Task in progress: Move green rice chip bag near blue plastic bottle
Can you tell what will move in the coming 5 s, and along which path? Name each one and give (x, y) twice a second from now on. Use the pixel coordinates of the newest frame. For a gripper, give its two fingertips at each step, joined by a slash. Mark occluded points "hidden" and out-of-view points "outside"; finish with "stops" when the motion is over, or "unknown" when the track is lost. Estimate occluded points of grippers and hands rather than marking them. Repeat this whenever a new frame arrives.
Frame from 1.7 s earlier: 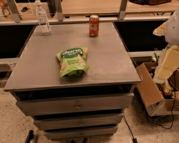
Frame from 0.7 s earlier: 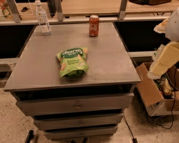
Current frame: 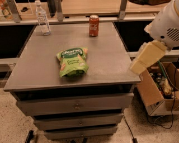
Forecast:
robot gripper: (130, 74)/(145, 30) (118, 73)/(140, 35) (110, 71)/(135, 38) (106, 70)/(132, 39) (106, 71)/(130, 39) (99, 81)/(118, 47) (90, 90)/(108, 52) (83, 93)/(102, 55) (80, 89)/(96, 55) (78, 86)/(92, 53) (74, 85)/(87, 53)

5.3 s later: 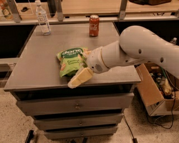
green rice chip bag: (73, 62) (71, 62) (70, 62) (68, 60) (66, 59) (60, 56) (52, 51) (46, 47) (40, 43) (37, 40) (36, 36)
robot gripper: (70, 86)/(83, 54) (68, 78)/(79, 51) (68, 73)/(75, 51) (67, 69)/(73, 52) (67, 65)/(70, 53) (60, 59)/(64, 48) (52, 53)/(55, 42) (43, 48)/(47, 37) (34, 43)/(39, 33) (30, 38)/(35, 29) (30, 33)/(34, 26)

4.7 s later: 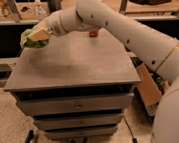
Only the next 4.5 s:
green rice chip bag: (35, 39) (36, 34) (38, 33) (40, 34) (43, 34) (43, 35) (43, 35) (43, 35) (44, 36) (45, 37)
robot gripper: (29, 36)/(33, 28) (31, 31)/(35, 25) (33, 31)/(36, 24) (36, 32)/(39, 25) (39, 32)/(42, 25) (41, 33)/(43, 26) (42, 34)/(44, 27) (42, 34)/(44, 27) (42, 36)/(46, 24) (43, 39)/(48, 20)

